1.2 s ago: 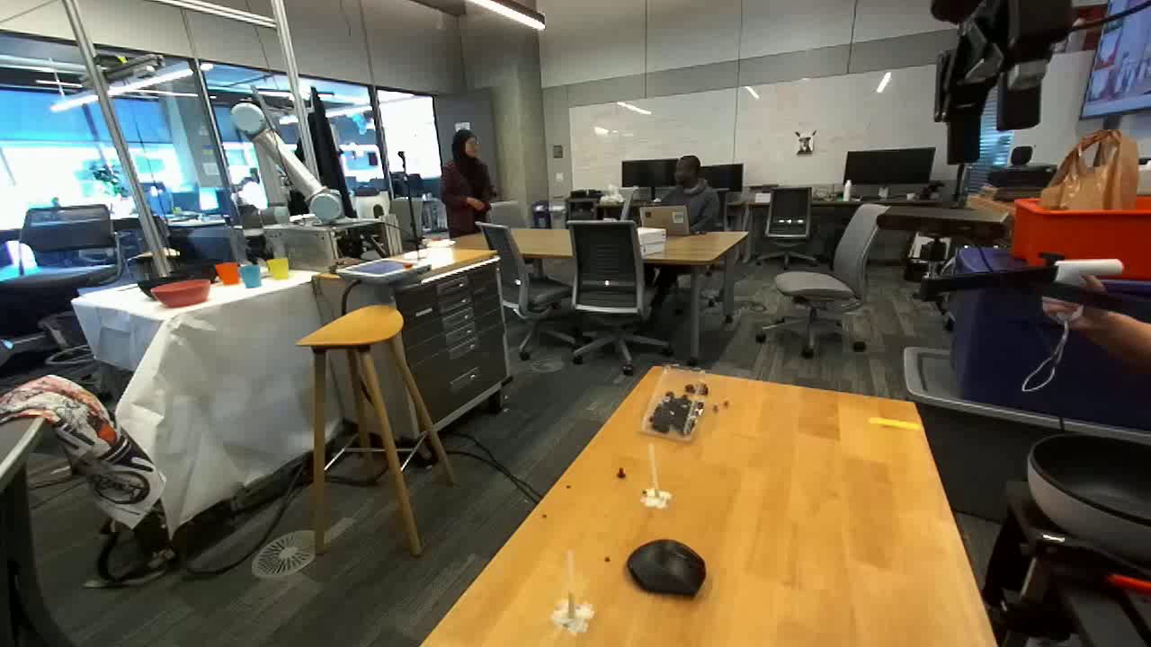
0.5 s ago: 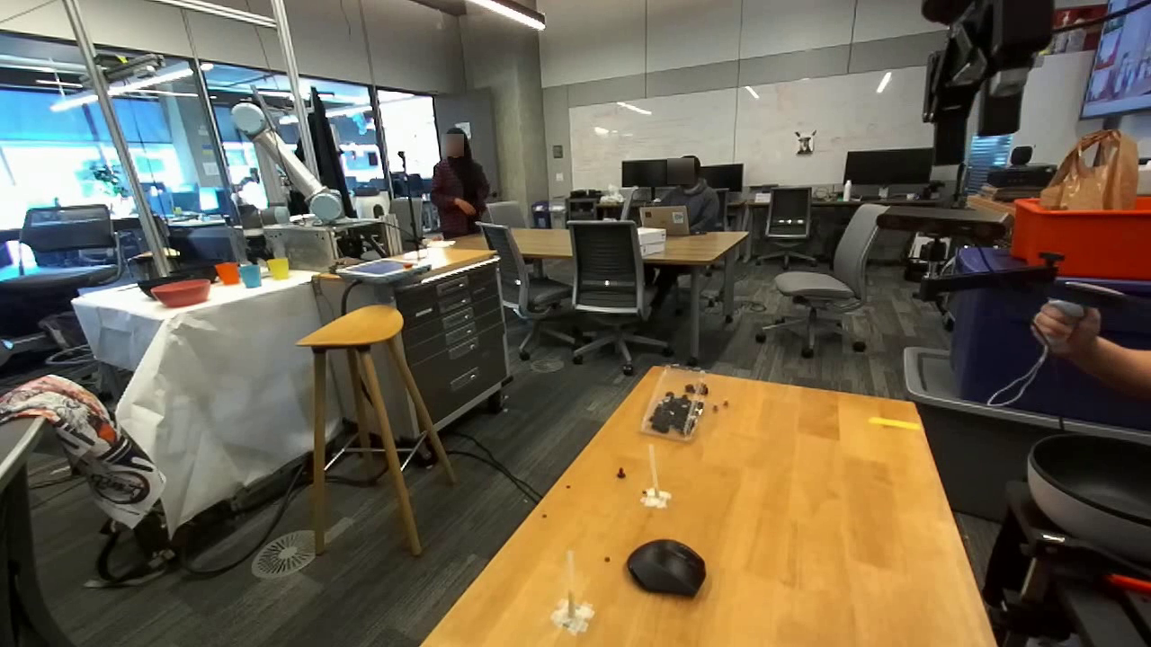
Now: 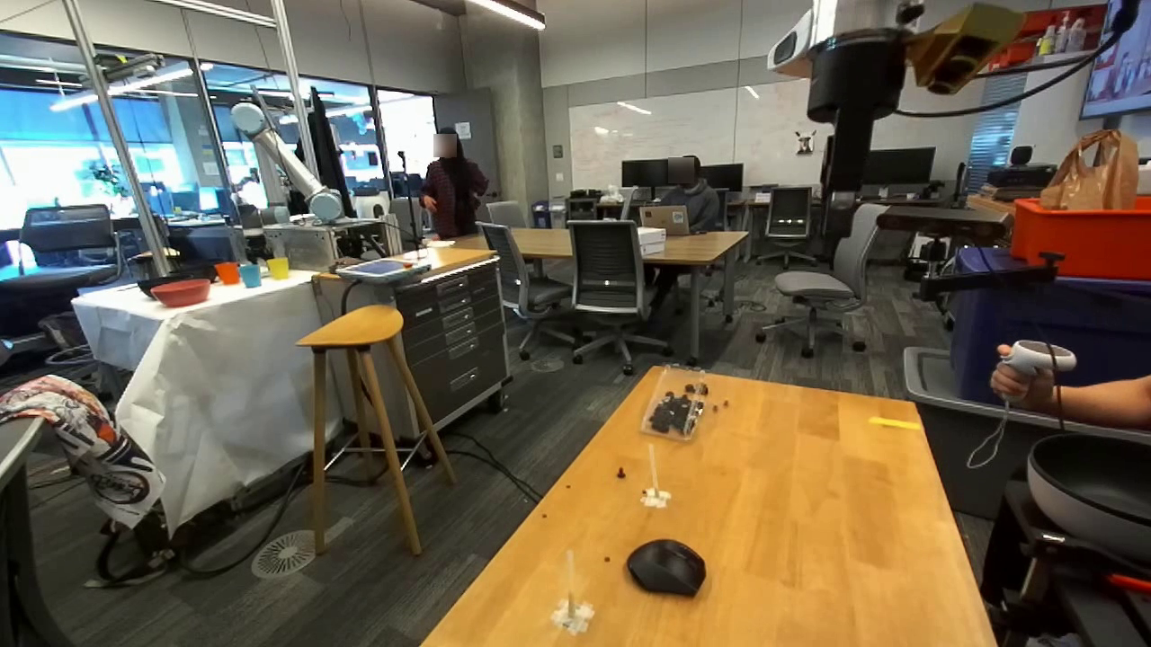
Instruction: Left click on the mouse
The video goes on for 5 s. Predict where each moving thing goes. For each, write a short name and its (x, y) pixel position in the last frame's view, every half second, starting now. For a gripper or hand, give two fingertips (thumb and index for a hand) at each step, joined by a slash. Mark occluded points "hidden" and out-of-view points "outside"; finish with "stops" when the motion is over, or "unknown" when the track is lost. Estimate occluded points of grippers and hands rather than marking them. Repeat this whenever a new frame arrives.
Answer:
human hand: (1020, 350)/(996, 349) (1011, 390)/(987, 390) (1003, 429)/(978, 431) (994, 468)/(969, 471) (988, 505)/(961, 508) (993, 528)/(964, 530) (1006, 510)/(975, 512) (1034, 432)/(1003, 437) (1049, 367)/(1015, 374) (1045, 329)/(1015, 331) (1030, 315)/(1008, 311)
gripper: (833, 238)/(839, 237) (784, 328)/(782, 343) (757, 408)/(755, 426) (740, 460)/(739, 462) (720, 495)/(720, 496) (696, 537)/(696, 538) (681, 543)/(681, 544) (672, 549)/(671, 551) (682, 486)/(682, 488) (776, 367)/(777, 368) (767, 270)/(767, 270)

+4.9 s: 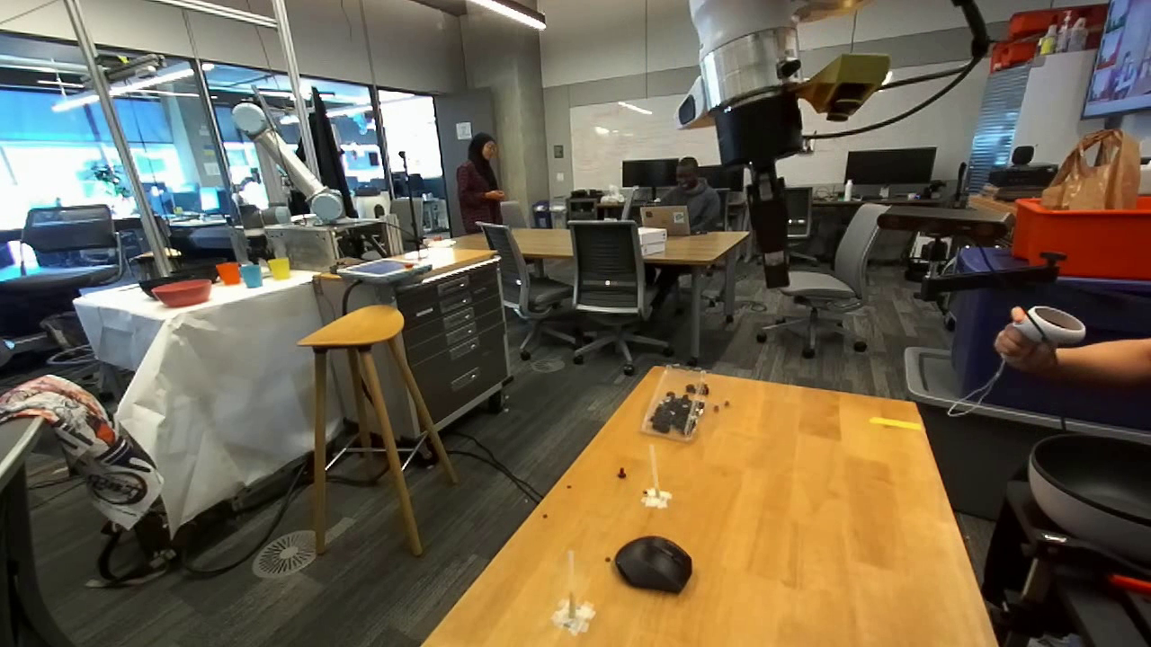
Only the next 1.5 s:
gripper: (779, 287)/(779, 288) (772, 255)/(771, 258) (794, 233)/(791, 239) (801, 220)/(799, 224)

